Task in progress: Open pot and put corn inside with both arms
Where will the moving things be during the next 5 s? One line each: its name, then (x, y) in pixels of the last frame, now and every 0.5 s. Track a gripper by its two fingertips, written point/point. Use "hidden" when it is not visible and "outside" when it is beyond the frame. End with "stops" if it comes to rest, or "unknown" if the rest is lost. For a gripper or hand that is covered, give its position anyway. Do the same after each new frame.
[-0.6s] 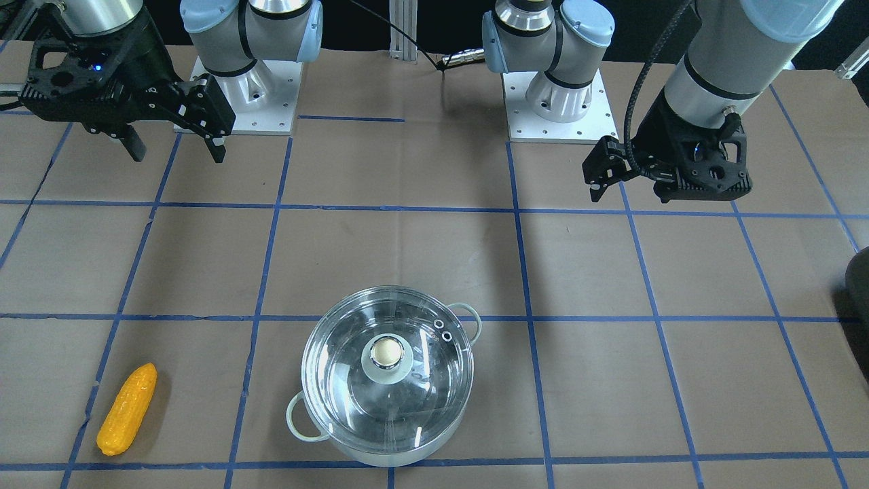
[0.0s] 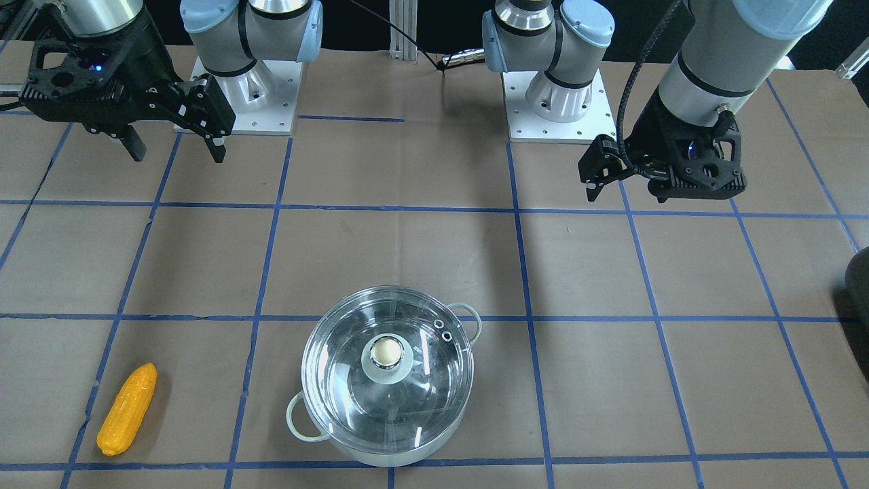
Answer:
glass pot lid: (387, 368) (387, 368) (387, 368) (387, 368) (387, 368) (389, 367) (398, 361) (407, 355) (543, 366) (619, 378) (607, 387)
yellow corn cob: (126, 409) (126, 409) (126, 409) (126, 409) (126, 409) (126, 409) (126, 409) (126, 409) (126, 409) (163, 404) (247, 394)
robot's left gripper: (655, 199)/(592, 197) (597, 224)/(527, 220) (464, 320)/(393, 317) (419, 357)/(351, 356) (414, 363)/(348, 362) (415, 358)/(353, 358) (401, 358)/(365, 358) (417, 345)/(381, 344) (575, 343)/(536, 338) (639, 379)/(608, 373) (624, 382)/(595, 376)
robot's right gripper: (219, 158)/(146, 156) (218, 158)/(144, 156) (218, 157)/(145, 155) (220, 158)/(146, 156) (219, 160)/(146, 157) (190, 175)/(116, 172) (137, 294)/(74, 288) (137, 398)/(83, 390) (153, 413)/(109, 407) (137, 407)/(115, 404) (258, 393)/(231, 395)

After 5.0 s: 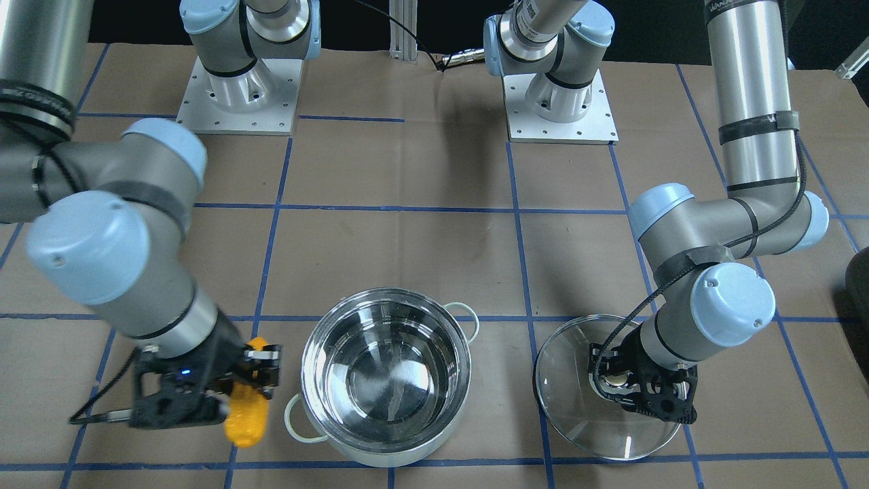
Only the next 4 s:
yellow corn cob: (250, 394) (295, 387) (341, 380) (384, 374) stops
robot's left gripper: (624, 382)/(595, 376) (654, 372)/(598, 362) (674, 286)/(610, 274) (664, 238)/(600, 225) stops
robot's right gripper: (264, 391)/(238, 394) (394, 370)/(368, 376) (400, 369)/(377, 375) (398, 369)/(375, 375) (399, 335)/(338, 348) (273, 227)/(197, 232) (215, 159)/(143, 158) (229, 163)/(157, 163) (235, 169)/(162, 169)

